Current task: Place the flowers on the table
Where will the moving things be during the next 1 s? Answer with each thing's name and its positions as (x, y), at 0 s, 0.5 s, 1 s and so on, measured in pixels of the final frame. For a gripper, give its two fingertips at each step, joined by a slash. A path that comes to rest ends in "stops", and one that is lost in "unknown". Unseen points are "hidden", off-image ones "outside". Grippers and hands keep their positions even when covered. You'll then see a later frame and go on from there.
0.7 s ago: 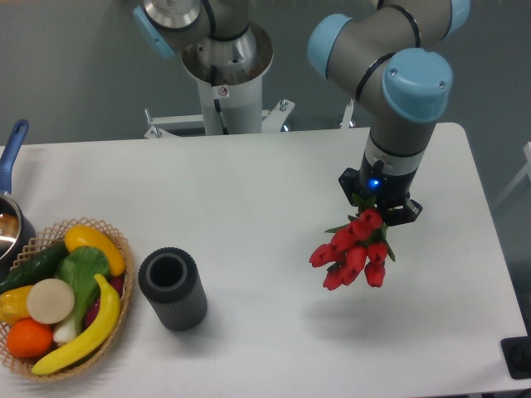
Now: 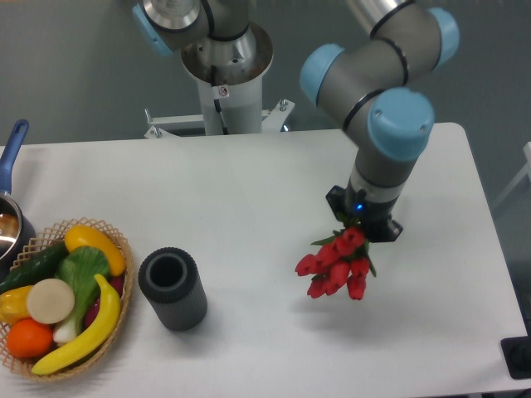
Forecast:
red tulip bouquet: (343, 253) (329, 259) (342, 294)
robot gripper: (355, 233)/(363, 238) (338, 246)/(346, 251) (327, 245)/(358, 263)

